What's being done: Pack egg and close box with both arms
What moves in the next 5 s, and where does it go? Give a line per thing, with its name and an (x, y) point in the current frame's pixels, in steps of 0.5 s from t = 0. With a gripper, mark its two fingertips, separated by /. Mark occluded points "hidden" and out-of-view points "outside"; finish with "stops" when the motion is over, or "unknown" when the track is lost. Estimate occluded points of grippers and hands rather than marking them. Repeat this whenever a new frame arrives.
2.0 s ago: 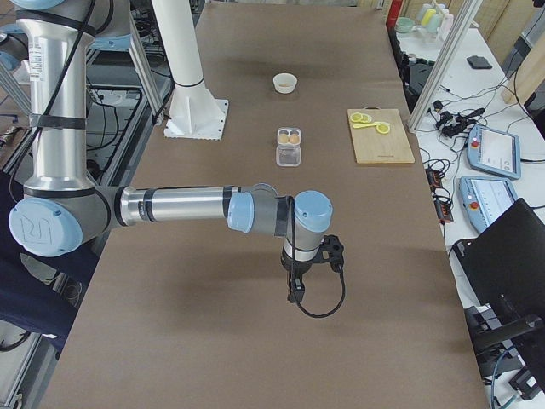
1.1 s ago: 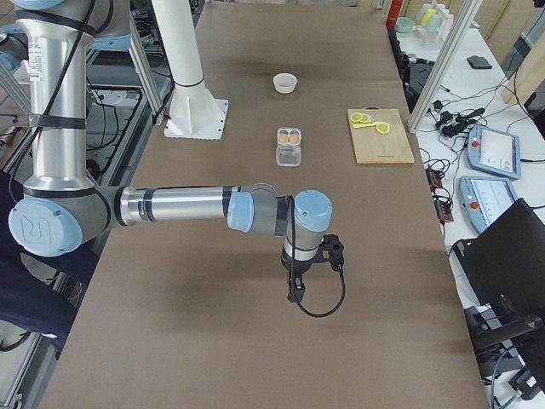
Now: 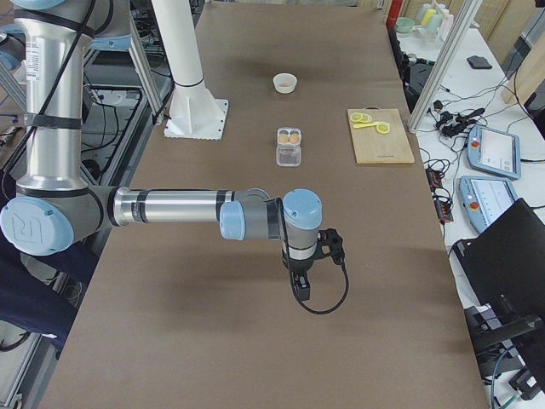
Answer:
robot's left gripper: outside outside outside outside (328, 10)/(321, 14) (325, 31)/(320, 35) (313, 53)/(313, 57) (296, 67)/(295, 75) (287, 76)/(286, 82) stops
robot's right gripper: (293, 266)/(300, 296) (308, 249)/(318, 278) (314, 240)/(324, 267) (319, 222)/(327, 248) (323, 200)/(328, 225) (320, 188)/(323, 212) (317, 179)/(318, 202) stops

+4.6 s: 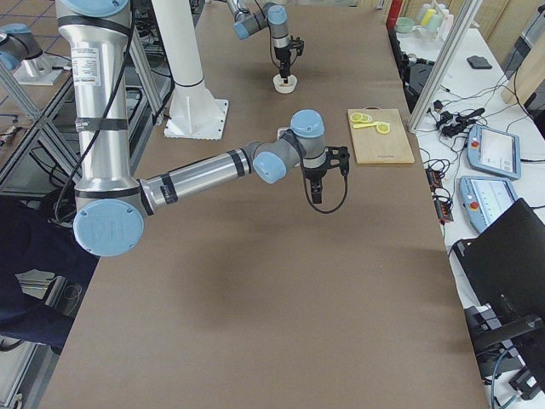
robot's left gripper: (286, 76)/(284, 83) (285, 77)/(283, 84) (285, 80)/(283, 86) (286, 80)/(283, 87) (285, 81)/(283, 88) (285, 82)/(282, 89) (285, 83)/(283, 90) (285, 84)/(283, 88) (285, 78)/(283, 83) (287, 79)/(284, 83) (288, 88)/(287, 92)

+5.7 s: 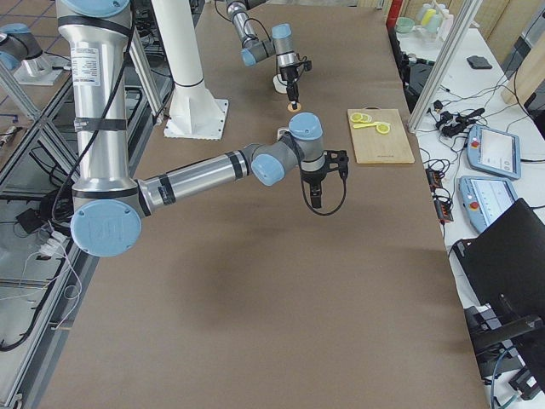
brown egg: (294, 107) (286, 114) (286, 116) (286, 118) (287, 121) (285, 123) (284, 125) stops
robot's left gripper: (295, 107)/(293, 109) (287, 114)/(285, 114) (292, 109)/(287, 109) (296, 114)/(290, 115) (291, 119)/(285, 121) (289, 122)/(283, 124) (289, 123)/(283, 125) stops

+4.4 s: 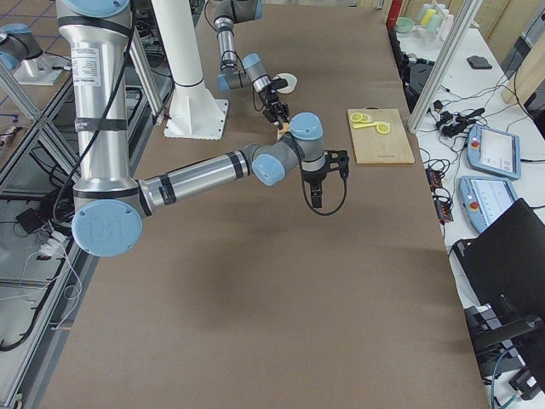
robot's left gripper: (287, 126)/(280, 129) (287, 126)/(280, 129) (287, 126)/(280, 128) (287, 125)/(279, 128) (288, 125)/(281, 127) (296, 121)/(296, 121) (305, 115)/(305, 115) (297, 117)/(297, 117) (289, 123)/(289, 123) (288, 125)/(288, 125) (285, 128)/(285, 128)
robot's right gripper: (318, 184)/(319, 206) (318, 185)/(319, 207) (318, 184)/(319, 206) (318, 184)/(319, 206) (318, 184)/(319, 207) (317, 183)/(318, 205) (316, 181)/(317, 203) (315, 177)/(317, 199) (310, 163)/(310, 185) (305, 152)/(303, 173) (303, 148)/(301, 170)

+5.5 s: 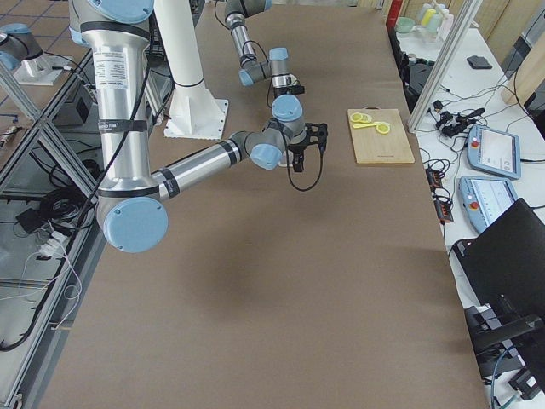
robot's right gripper: (303, 148)/(301, 169) (302, 147)/(301, 168) (301, 147)/(300, 168) (300, 146)/(296, 167) (295, 142)/(290, 162) (293, 147)/(289, 166) (290, 156)/(288, 166) (290, 163)/(289, 172) (287, 163)/(286, 172) (286, 164)/(285, 171) (285, 166)/(285, 167)

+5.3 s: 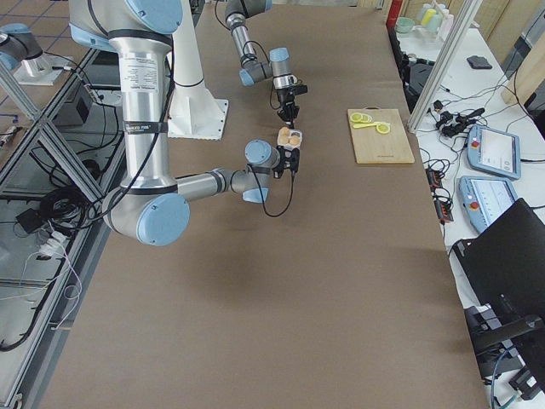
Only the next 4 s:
robot's right gripper: (284, 164)/(284, 165) (285, 157)/(285, 158) (287, 149)/(287, 150) (287, 143)/(287, 143) (289, 134)/(289, 136) (292, 128)/(291, 130) (292, 125)/(292, 128) stops

